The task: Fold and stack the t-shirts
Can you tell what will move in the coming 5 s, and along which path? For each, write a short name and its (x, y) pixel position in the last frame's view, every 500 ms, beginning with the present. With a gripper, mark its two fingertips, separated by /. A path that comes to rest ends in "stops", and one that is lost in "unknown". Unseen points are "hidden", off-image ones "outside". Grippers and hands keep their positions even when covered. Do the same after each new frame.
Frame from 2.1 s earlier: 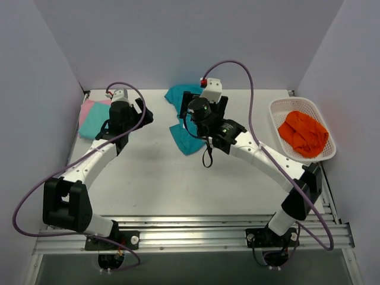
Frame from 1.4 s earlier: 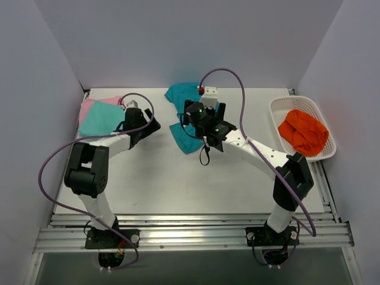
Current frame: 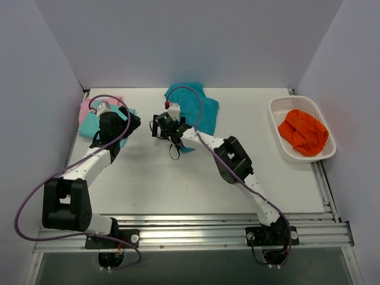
dark teal t-shirt: (193, 118) (194, 116) (195, 116) (192, 113) (208, 134) (216, 159) (211, 135) (229, 162) (231, 140) (234, 118) (239, 123)
robot's left gripper: (126, 130)/(138, 119) (121, 131)/(133, 120) (119, 132)/(130, 120) (121, 129)/(132, 118) (133, 129)/(145, 119) (154, 130)/(168, 122) (141, 123)/(154, 115) (138, 128)/(152, 120) (164, 125)/(179, 120) (148, 123)/(162, 116) (167, 127)/(181, 122)
robot's right gripper: (157, 132)/(175, 133) (168, 130)/(177, 131) (179, 133)/(180, 133) (182, 131)/(183, 131) (257, 70)/(258, 71) (217, 93)/(218, 93) (269, 92)/(271, 93) (254, 117)/(255, 118) (250, 104)/(251, 104) (253, 52)/(254, 52) (308, 116)/(309, 117)

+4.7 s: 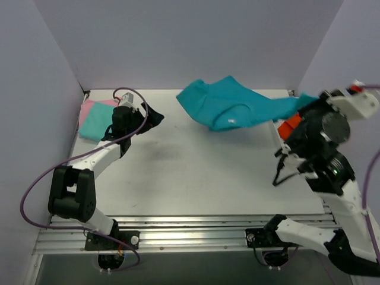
dark teal t-shirt: (235, 107) (243, 139) (250, 166) (252, 167) (252, 167) (252, 167) (251, 166) (236, 167) (230, 167) (232, 166) (228, 165)
robot's left gripper: (150, 122)/(163, 116) (177, 133)/(191, 130) (190, 141)/(204, 138) (187, 143)/(202, 141) (158, 135)/(173, 130) (154, 134)/(168, 128) (152, 134)/(166, 128) (147, 135)/(159, 128) (148, 133)/(160, 127) (146, 129)/(157, 123) (144, 134)/(153, 126)
robot's right gripper: (320, 93)/(321, 94) (283, 121)/(285, 122) (307, 127)/(308, 129) (289, 119)/(309, 140) (177, 162)/(200, 163) (196, 179)/(218, 183) (193, 176)/(212, 180) (187, 175)/(188, 175) (170, 175)/(189, 178) (178, 169)/(193, 171) (177, 165)/(178, 165)

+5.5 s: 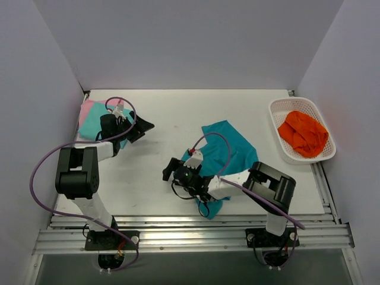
dark teal t-shirt: (223, 164) (228, 166) (223, 167) (221, 168) (215, 171) (215, 171) (210, 171) (198, 171) (201, 170) (208, 169) (213, 167)
robot's left gripper: (145, 132)/(153, 125) (147, 132)/(155, 124) (149, 135)/(157, 127) (149, 134)/(156, 126) (151, 133)/(160, 126) (145, 131)/(156, 124) (136, 132)/(148, 124) (134, 135)/(145, 127) (134, 135)/(146, 127) (166, 138)/(178, 134) (170, 147)/(183, 142)
robot's right gripper: (166, 174)/(183, 177) (190, 184)/(208, 186) (177, 169)/(194, 170) (170, 171)/(189, 172) (189, 121)/(213, 124) (167, 174)/(187, 170) (163, 179)/(182, 175) (164, 177)/(165, 177) (175, 181)/(176, 181) (210, 162)/(211, 162) (219, 157)/(221, 157)

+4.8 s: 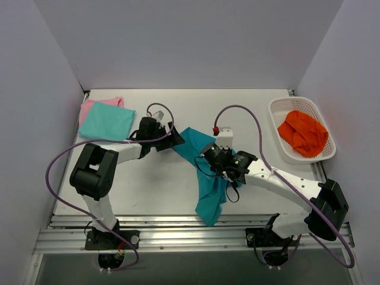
dark teal t-shirt: (211, 169) (217, 164) (219, 163) (219, 159) (213, 144) (204, 141) (197, 151) (190, 158) (187, 162) stops
robot's left gripper: (172, 145)/(184, 141) (169, 146)/(182, 141) (177, 141)/(184, 137) (183, 142)/(183, 142) (161, 104)/(161, 104) (125, 91)/(125, 91) (143, 97)/(143, 97) (140, 110)/(155, 105) (129, 98)/(145, 92) (145, 119)/(160, 113) (148, 120)/(163, 115)
robot's right gripper: (217, 161)/(218, 161) (222, 152)/(223, 152) (223, 150)/(224, 150) (225, 149)/(227, 149) (244, 120)/(245, 121) (272, 104)/(273, 104) (233, 89)/(235, 89) (219, 112)/(236, 116) (223, 85)/(245, 91) (221, 128)/(241, 133) (223, 132)/(241, 137)

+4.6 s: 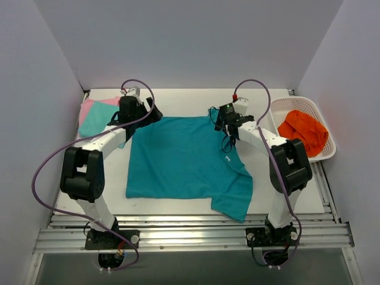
dark teal t-shirt: (187, 162) (188, 161) (189, 161) (190, 160) (199, 155) (205, 151) stops
robot's right gripper: (223, 128)/(242, 133) (222, 130)/(240, 135) (232, 131)/(233, 131) (236, 123)/(237, 123) (246, 114)/(263, 120) (236, 108)/(254, 113) (219, 107)/(234, 111) (220, 111)/(233, 114) (226, 109)/(237, 112) (230, 111)/(237, 114) (232, 112)/(235, 113)

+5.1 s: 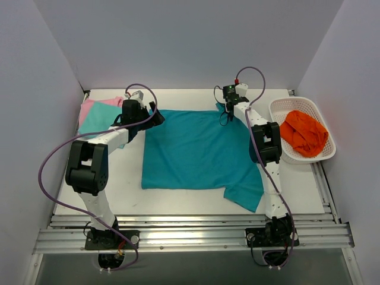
robot's left gripper: (149, 123)/(164, 119) (149, 124)/(164, 119) (149, 124)/(164, 119) (149, 123)/(164, 119) (148, 124)/(163, 120) (145, 113)/(161, 108) (155, 155)/(173, 152) (146, 198)/(163, 194) (136, 198)/(153, 189) (142, 185)/(154, 176) (149, 175)/(149, 175)
robot's right gripper: (232, 112)/(235, 113) (234, 113)/(235, 113) (234, 109)/(236, 110) (235, 104)/(237, 104) (235, 97)/(251, 105) (242, 68)/(261, 79) (248, 137)/(267, 150) (218, 185)/(241, 192) (220, 172)/(244, 179) (228, 167)/(250, 174) (233, 161)/(253, 172)

